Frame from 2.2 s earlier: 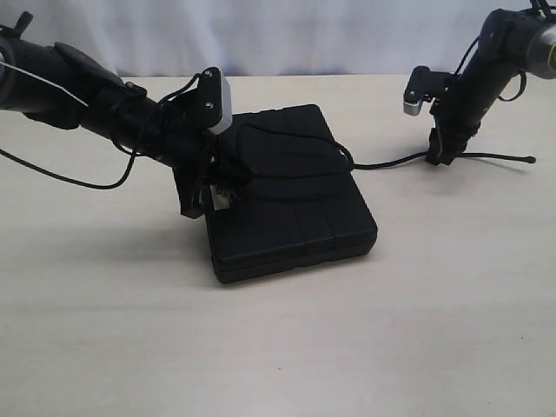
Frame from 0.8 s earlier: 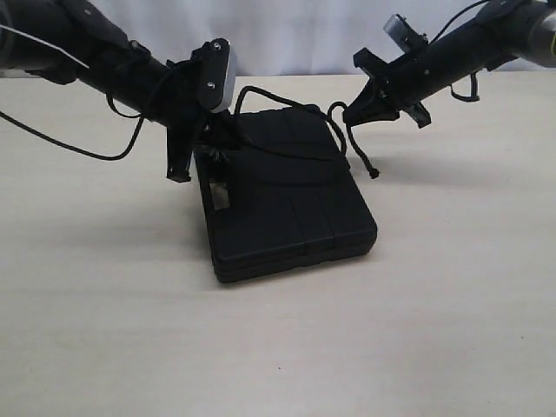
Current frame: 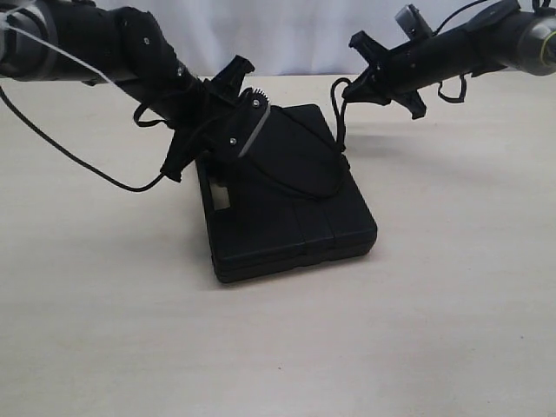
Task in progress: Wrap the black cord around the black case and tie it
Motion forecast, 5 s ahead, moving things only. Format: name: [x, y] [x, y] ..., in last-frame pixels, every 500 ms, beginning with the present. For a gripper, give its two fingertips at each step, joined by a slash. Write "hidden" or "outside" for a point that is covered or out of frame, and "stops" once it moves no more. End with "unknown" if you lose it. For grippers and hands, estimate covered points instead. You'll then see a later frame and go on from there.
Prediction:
black cord: [308, 142] [311, 135] [311, 129] [312, 130] stops
robot's left gripper: [245, 142]/[239, 151] [256, 121]/[250, 129] [266, 101]/[260, 110] [270, 94]/[265, 102] [259, 94]/[254, 102] [259, 94]/[254, 102] [259, 94]/[254, 102] [259, 94]/[254, 102] [258, 104]/[254, 112] stops
robot's right gripper: [343, 94]/[345, 96] [352, 79]/[354, 81] [335, 82]/[337, 85] [309, 112]/[311, 114] [335, 129]/[358, 135] [366, 111]/[394, 114] [344, 103]/[372, 106] [306, 140]/[329, 165] [326, 131]/[345, 159] [311, 140]/[324, 159] [300, 106]/[316, 121]

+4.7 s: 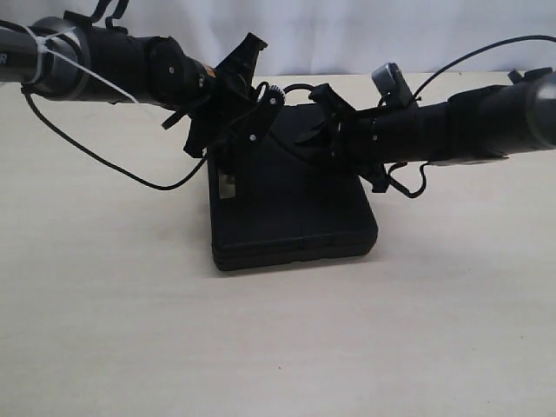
black cord: [310, 134] [316, 134] [321, 136] [318, 135] [314, 134] [311, 134] [311, 138] [314, 136] stops
robot's left gripper: [258, 106]/[253, 114] [258, 106]/[253, 114] [258, 106]/[253, 114] [258, 106]/[253, 114] [265, 109]/[260, 117] [266, 96]/[261, 104] stops
robot's right gripper: [297, 139]/[311, 157] [376, 71]/[395, 83] [372, 141]/[387, 154] [372, 111]/[373, 113] [330, 80]/[332, 82] [313, 127]/[315, 129] [319, 150]/[334, 159] [327, 157]/[344, 165] [325, 150]/[348, 162] [336, 126]/[366, 137] [343, 115]/[345, 116]

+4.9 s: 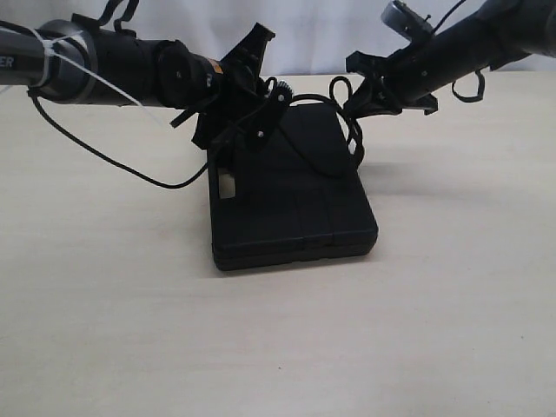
black cord: [314, 133] [314, 138] [314, 139] [314, 137] [314, 136] [313, 137] [314, 136] [331, 139] [338, 141] stops
robot's left gripper: [266, 93]/[261, 101] [266, 93]/[261, 101] [266, 93]/[261, 101] [266, 93]/[261, 101] [266, 93]/[261, 101] [266, 96]/[261, 104] [274, 88]/[266, 114] outside/[281, 20] [176, 17]/[188, 27] [337, 65]/[338, 65] [175, 102]/[175, 102]
robot's right gripper: [344, 112]/[348, 114] [338, 133]/[341, 135] [333, 132]/[355, 144] [388, 138]/[417, 144] [339, 180]/[368, 183] [339, 188]/[343, 189] [345, 152]/[348, 152] [414, 90]/[418, 90] [427, 85]/[430, 86] stops

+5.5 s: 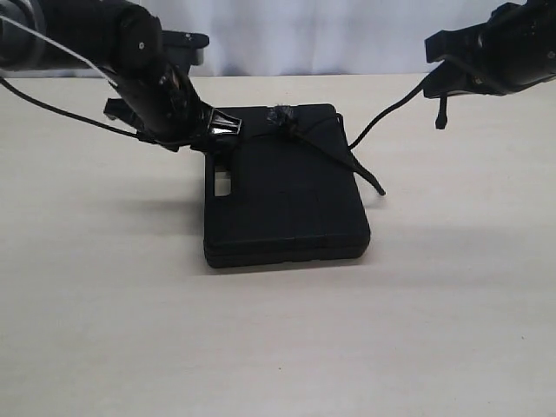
black plastic case: [283, 186] [281, 186] [201, 169] [191, 169] [182, 170] [172, 170] [182, 175] [192, 180] [201, 183] stops
black cord: [338, 142] [338, 142] [313, 151] [306, 155] [300, 159] [294, 162] [301, 166] [309, 169] [315, 171] stops
robot's left gripper: [179, 145]/[212, 151] [203, 196]/[225, 197] [145, 156]/[157, 156] [111, 162]/[123, 162] [111, 161]/[123, 162] [111, 161]/[123, 161] [116, 159]/[127, 160] [123, 164]/[134, 164] [135, 178]/[146, 177] [131, 182]/[148, 183] [121, 164]/[150, 165]
robot's right gripper: [426, 89]/[429, 89] [426, 89]/[429, 89] [521, 72]/[524, 73] outside [318, 172]/[334, 153] [314, 175]/[316, 172] [346, 150]/[348, 148] [396, 170]/[399, 169] [432, 188]/[435, 188] [433, 187]/[436, 187] [437, 185]/[440, 185]

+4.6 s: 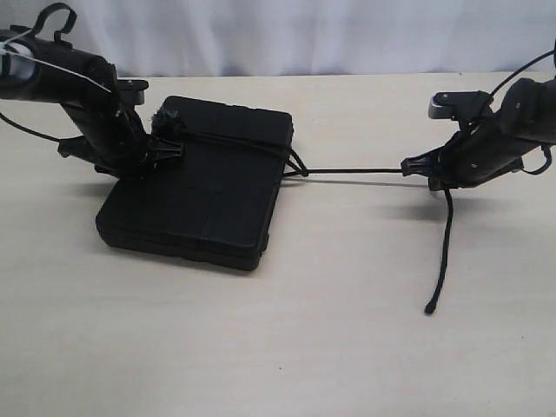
black plastic case: [200, 182] [206, 180] [219, 175] stops
black cord: [315, 171] [319, 170] [329, 167] [341, 166] [355, 166] stops
robot's left gripper: [126, 181]/[150, 182] [120, 151]/[150, 151] [112, 138]/[142, 137] [100, 116]/[130, 117] [120, 109]/[120, 109] [89, 110]/[89, 110] outside outside stops
robot's right gripper: [434, 187]/[437, 187] [439, 179]/[442, 179] [451, 170]/[454, 170] [441, 164]/[467, 164] [487, 151]/[493, 151] [533, 132]/[538, 131] [545, 177]/[551, 176] outside outside outside outside

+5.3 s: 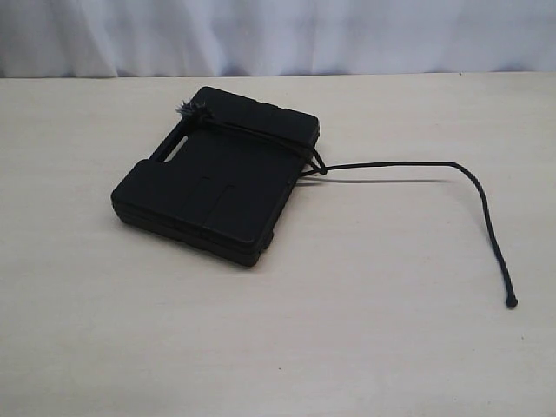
robot's left gripper: outside [8, 195]/[8, 195] outside outside stops

